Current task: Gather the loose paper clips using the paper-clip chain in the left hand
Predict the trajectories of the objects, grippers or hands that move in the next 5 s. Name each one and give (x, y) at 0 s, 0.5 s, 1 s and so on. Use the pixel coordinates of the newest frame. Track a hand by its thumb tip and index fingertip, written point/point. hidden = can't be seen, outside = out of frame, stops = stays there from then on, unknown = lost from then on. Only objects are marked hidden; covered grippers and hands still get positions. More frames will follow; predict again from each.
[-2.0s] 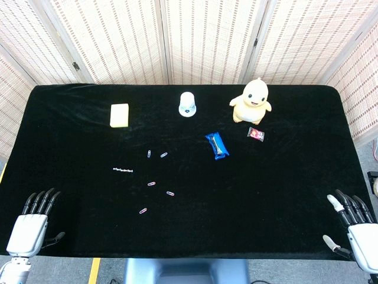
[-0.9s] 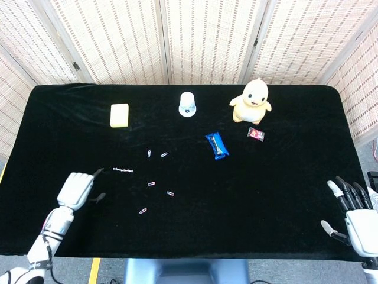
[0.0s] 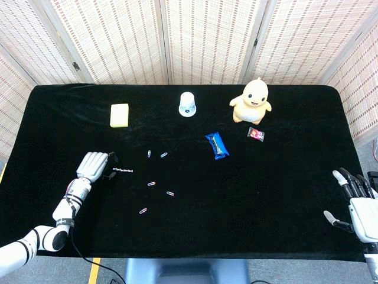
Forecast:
silver paper-clip chain: (123, 170) (123, 170) (123, 170) (123, 170) (123, 170) (122, 168) (127, 174) (139, 181) (145, 181) (147, 182) (152, 189)
pink paper clip: (151, 184) (151, 184) (151, 184) (151, 184) (151, 184) (151, 184) (151, 184) (151, 184) (151, 184) (151, 185) (156, 192)
left robot hand: (115, 173)/(117, 160) (118, 173)/(120, 162) (120, 173)/(121, 164) (120, 173)/(121, 166) (120, 172)/(120, 167) (120, 170)/(119, 165) (124, 176)/(124, 170) (136, 183)/(135, 177) (142, 183)/(143, 177) (144, 184)/(144, 178) (149, 192)/(149, 186)
right robot hand: (324, 212)/(333, 172) (322, 211)/(330, 172) (322, 212)/(330, 172) (322, 212)/(330, 172) (323, 212)/(331, 172) (323, 212)/(331, 172) (323, 214)/(331, 174) (328, 216)/(338, 176) (331, 218)/(344, 178) (331, 219)/(344, 179) (333, 220)/(346, 180)

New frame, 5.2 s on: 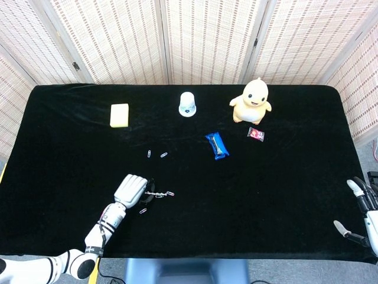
silver paper-clip chain: (156, 193) (158, 194) (161, 193) (153, 196) (141, 202) (135, 206) (135, 210) (137, 200) (138, 181) (138, 161) (145, 158)
pink paper clip: (159, 196) (162, 197) (165, 196) (157, 199) (144, 205) (139, 209) (139, 212) (140, 203) (141, 184) (141, 164) (148, 160)
pink paper clip: (170, 193) (170, 194) (172, 192) (164, 195) (152, 200) (146, 204) (146, 207) (148, 197) (149, 178) (148, 158) (154, 155)
pink paper clip: (143, 211) (143, 211) (143, 211) (143, 211) (143, 211) (143, 211) (143, 211) (145, 200) (146, 181) (145, 161) (152, 158)
left robot hand: (152, 196)/(153, 190) (155, 196)/(155, 190) (158, 195)/(158, 189) (150, 198)/(150, 192) (137, 204)/(137, 198) (132, 209)/(131, 203) (132, 212)/(131, 206) (133, 203)/(133, 197) (134, 184)/(134, 178) (135, 163)/(134, 157) (142, 160)/(141, 154)
right robot hand: (334, 221)/(347, 181) (337, 231)/(352, 189) (339, 236)/(355, 194) (336, 235)/(349, 194) (331, 236)/(341, 194) (328, 238)/(337, 196) (326, 241)/(334, 200) (327, 241)/(335, 201) (328, 237)/(338, 196) (330, 229)/(341, 187) (336, 225)/(350, 184)

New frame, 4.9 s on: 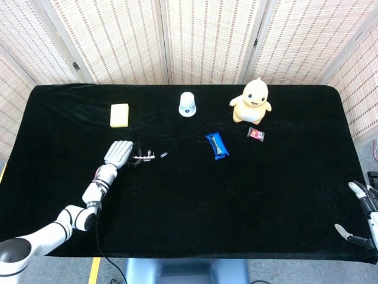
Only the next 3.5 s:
silver paper-clip chain: (144, 157) (149, 159) (146, 156) (142, 154) (138, 154) (128, 156) (111, 168) (102, 177)
pink paper clip: (147, 160) (152, 162) (149, 158) (145, 157) (141, 157) (132, 159) (115, 171) (105, 180)
pink paper clip: (154, 155) (158, 156) (155, 153) (152, 151) (148, 151) (138, 153) (121, 164) (110, 174)
pink paper clip: (151, 157) (156, 159) (152, 156) (149, 154) (145, 154) (135, 156) (118, 167) (107, 177)
pale blue paper clip: (149, 154) (149, 154) (149, 154) (146, 152) (142, 154) (132, 156) (115, 167) (105, 177)
left robot hand: (141, 160)/(140, 154) (146, 161)/(145, 156) (143, 158)/(142, 152) (139, 157)/(139, 151) (135, 156)/(135, 150) (125, 159)/(124, 153) (108, 171)/(106, 165) (99, 181)/(98, 171)
right robot hand: (335, 225)/(349, 183) (338, 225)/(354, 185) (337, 224)/(353, 183) (336, 224)/(351, 182) (335, 225)/(348, 183) (331, 224)/(343, 183) (323, 226)/(331, 184) (319, 225)/(325, 184)

